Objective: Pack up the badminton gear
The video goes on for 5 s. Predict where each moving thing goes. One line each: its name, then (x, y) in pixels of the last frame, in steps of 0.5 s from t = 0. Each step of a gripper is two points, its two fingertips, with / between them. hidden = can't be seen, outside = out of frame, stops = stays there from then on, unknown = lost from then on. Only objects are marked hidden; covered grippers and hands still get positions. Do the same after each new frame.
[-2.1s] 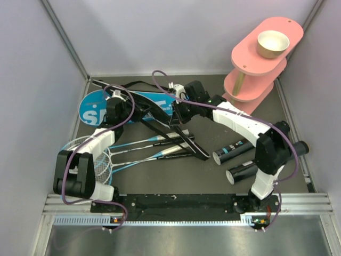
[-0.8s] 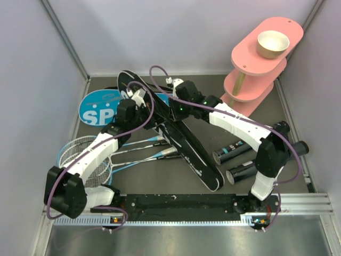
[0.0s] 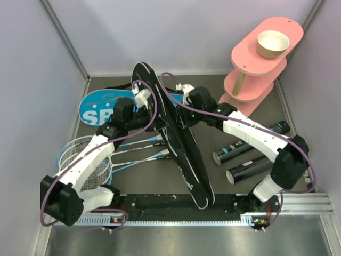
black racket bag: (173, 133) (169, 125) (189, 128) (200, 119) (203, 116) (201, 117) (200, 117) stops
robot's left gripper: (168, 124)/(168, 124) (171, 124)/(171, 124) (169, 125)/(169, 125) (158, 124)/(166, 124) (129, 162)/(137, 152) (123, 165)/(125, 156) (125, 163)/(126, 157) (127, 162)/(128, 157) (122, 153)/(124, 143) (127, 156)/(129, 146) (128, 161)/(130, 153)
robot's right gripper: (178, 123)/(182, 121) (178, 122)/(178, 122) (204, 118)/(204, 118) (211, 111)/(211, 111) (208, 109)/(208, 109) (206, 110)/(206, 110) (206, 110)/(206, 110) (205, 109)/(205, 109) stops

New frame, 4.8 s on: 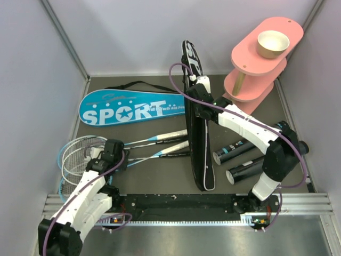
black racket bag: (198, 116) (198, 116) (197, 104) (196, 93) (198, 90) (199, 90) (203, 82) (206, 79) stops
white racket with black grip: (127, 160) (127, 158) (137, 133) (148, 111) (161, 109) (162, 114) (162, 122) (157, 120) (158, 122) (162, 123) (162, 123)
robot's left gripper: (127, 161)/(128, 153) (131, 157)/(131, 157) (119, 135)/(119, 135) (148, 116)/(148, 116) (162, 114)/(162, 114) (162, 119)/(162, 119) (162, 124)/(162, 124) (155, 123)/(155, 123) (161, 126)/(161, 126) stops
robot's right gripper: (203, 109)/(203, 109) (203, 109)/(203, 109) (203, 106)/(203, 106) (202, 87)/(202, 87) (203, 80)/(203, 80) (206, 83)/(206, 83) (206, 78)/(206, 78) (210, 77)/(210, 77) (209, 75)/(209, 75) (206, 80)/(206, 80) (206, 78)/(206, 78)

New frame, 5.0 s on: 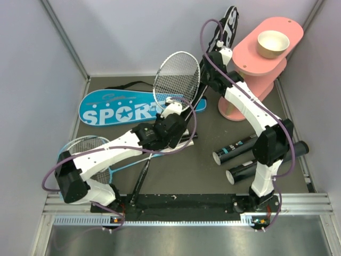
black racket bag: (205, 78) (205, 80) (203, 83) (201, 83) (195, 97) (190, 107) (188, 116) (190, 127) (193, 128) (194, 126) (195, 125)
white racket with black grip: (162, 123) (164, 124) (166, 126) (168, 129) (171, 122) (174, 125) (179, 127) (190, 130) (192, 132) (193, 129) (194, 127)
robot's left gripper: (161, 127)/(161, 127) (163, 127)/(163, 127) (165, 128)/(165, 128) (168, 128)/(168, 128) (177, 119)/(177, 119) (182, 115)/(182, 115) (184, 122)/(184, 122) (191, 120)/(195, 121) (188, 141)/(194, 142) (190, 146)/(190, 146) (193, 134)/(193, 134)
robot's right gripper: (206, 78)/(206, 78) (203, 80)/(203, 80) (204, 83)/(204, 83) (201, 82)/(201, 82) (197, 94)/(197, 94) (196, 100)/(196, 100) (193, 113)/(193, 113) (197, 123)/(197, 123) stops

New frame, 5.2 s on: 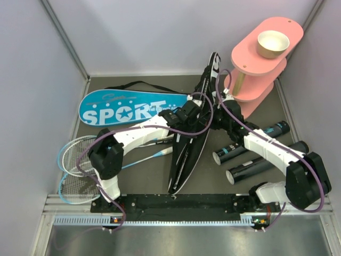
black racket bag: (196, 124) (197, 128) (198, 131) (197, 131) (199, 131) (198, 131) (197, 132) (197, 132) (197, 132) (196, 129) (195, 110)
white racket with black grip: (194, 126) (195, 129) (196, 133) (196, 133) (200, 131) (199, 132) (198, 132) (198, 133) (198, 133) (197, 129) (196, 111)
white racket with black grip: (127, 149) (127, 149) (127, 149) (127, 149) (127, 149) (127, 149) (127, 149) (127, 149) (126, 148) (115, 116) (131, 89)
robot's left gripper: (194, 135)/(194, 135) (183, 132)/(192, 135) (181, 152)/(189, 155) (188, 154)/(188, 154) (180, 147)/(180, 147) (150, 142)/(161, 139) (136, 156)/(139, 145) (134, 148)/(133, 143) (132, 146)/(132, 146) (122, 117)/(122, 117) (145, 110)/(145, 110)
robot's right gripper: (199, 120)/(199, 120) (199, 124)/(199, 124) (201, 126)/(201, 126) (203, 125)/(203, 125) (208, 124)/(208, 124) (208, 122)/(208, 122) (207, 123)/(207, 123) (206, 123)/(206, 123) (205, 123)/(205, 123) (205, 121)/(205, 121) (202, 100)/(202, 100)

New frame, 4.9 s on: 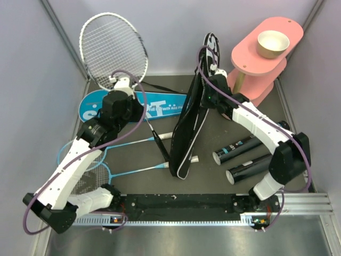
black racket bag: (195, 111) (195, 107) (195, 97) (198, 82) (196, 86) (194, 97) (199, 83) (195, 87) (194, 96) stops
white racket with black grip: (196, 111) (196, 107) (195, 98) (199, 83) (196, 87) (194, 98) (198, 86) (194, 90) (193, 98) stops
white racket with black grip: (131, 91) (133, 81) (147, 98) (157, 106) (165, 107) (171, 105) (172, 111) (173, 110) (171, 118) stops
robot's left gripper: (142, 109)/(142, 109) (138, 109)/(138, 109) (143, 119)/(143, 119) (149, 122)/(149, 122) (154, 122)/(154, 122) (165, 116)/(165, 116) (163, 122)/(163, 122) (164, 119)/(168, 122) (157, 119)/(167, 124) (159, 137)/(165, 140) (160, 135)/(165, 137)
robot's right gripper: (203, 101)/(203, 101) (203, 99)/(203, 99) (203, 89)/(203, 89) (205, 74)/(205, 74) (203, 79)/(203, 79) (199, 93)/(199, 93) (199, 87)/(199, 87) (195, 89)/(195, 89) (199, 96)/(199, 96) stops

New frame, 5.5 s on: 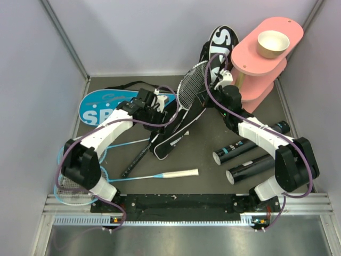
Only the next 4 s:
black racket bag: (194, 93) (194, 89) (193, 84) (192, 85) (185, 98) (182, 103) (180, 106) (179, 107) (175, 115)
white racket with black grip: (193, 95) (193, 91) (192, 87) (192, 88) (185, 100) (182, 105) (180, 107) (179, 109) (176, 117)
white racket with black grip: (171, 117) (170, 113) (169, 108) (166, 110) (170, 107) (174, 107) (177, 108) (178, 109) (177, 115)
robot's left gripper: (158, 131)/(164, 133) (162, 132)/(162, 132) (156, 125)/(156, 125) (154, 128)/(154, 128) (162, 123)/(162, 123) (174, 115)/(174, 115) (175, 114)/(175, 114) (177, 114)/(177, 114) (176, 118)/(179, 119)
robot's right gripper: (198, 94)/(198, 94) (198, 93)/(198, 93) (198, 84)/(198, 84) (195, 86)/(195, 86) (185, 98)/(185, 98) (180, 101)/(180, 101) (180, 103)/(180, 103) (181, 103)/(181, 103) (182, 111)/(182, 111)

